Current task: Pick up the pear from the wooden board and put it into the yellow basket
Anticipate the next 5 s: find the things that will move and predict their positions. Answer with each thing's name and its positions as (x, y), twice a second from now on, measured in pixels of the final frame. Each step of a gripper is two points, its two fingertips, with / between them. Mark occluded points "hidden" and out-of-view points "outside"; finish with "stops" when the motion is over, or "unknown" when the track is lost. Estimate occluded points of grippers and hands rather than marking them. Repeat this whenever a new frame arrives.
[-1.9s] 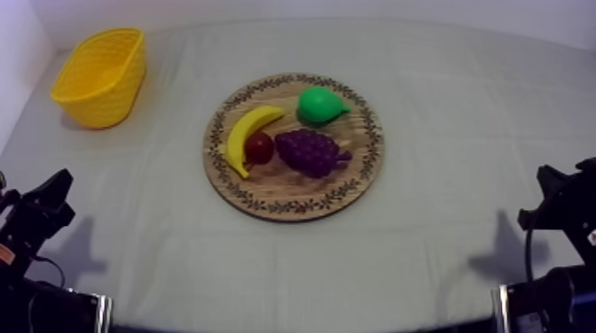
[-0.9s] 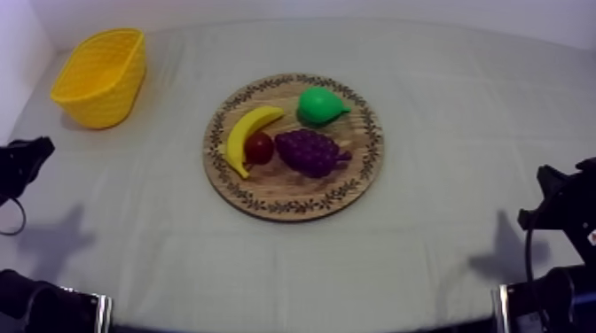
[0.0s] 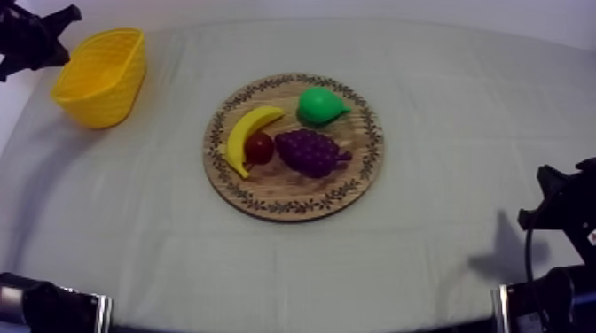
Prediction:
green toy pear: (321, 105) (321, 105) (321, 105) (321, 105) (321, 105) (321, 105) (321, 105) (321, 105) (324, 107) (326, 105) (287, 82)
robot's left gripper: (69, 61)/(69, 61) (157, 50)/(157, 50) (266, 51)/(266, 51) (310, 55)/(310, 55) (314, 53)/(314, 53) (301, 43)/(304, 56) (295, 54)/(310, 89) (309, 83)/(324, 121) (312, 97)/(328, 132) (316, 101)/(331, 128) (316, 91)/(333, 120)

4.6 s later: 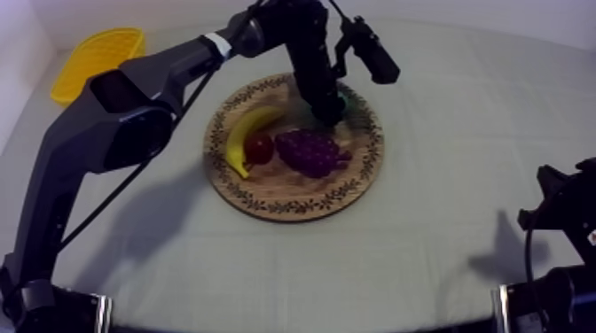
green toy pear: (327, 105) (277, 76) (226, 47) (165, 25) (81, 36) (80, 69) (84, 97) hidden hidden hidden hidden
robot's left gripper: (317, 98)/(333, 125) (316, 88)/(333, 117) (281, 39)/(302, 71) (157, 25)/(181, 42) (69, 39)/(94, 45) (75, 73)/(102, 74) (70, 84)/(112, 74) (69, 60)/(96, 56) (63, 49)/(72, 48) (73, 117)/(73, 117) (91, 187)/(92, 188)

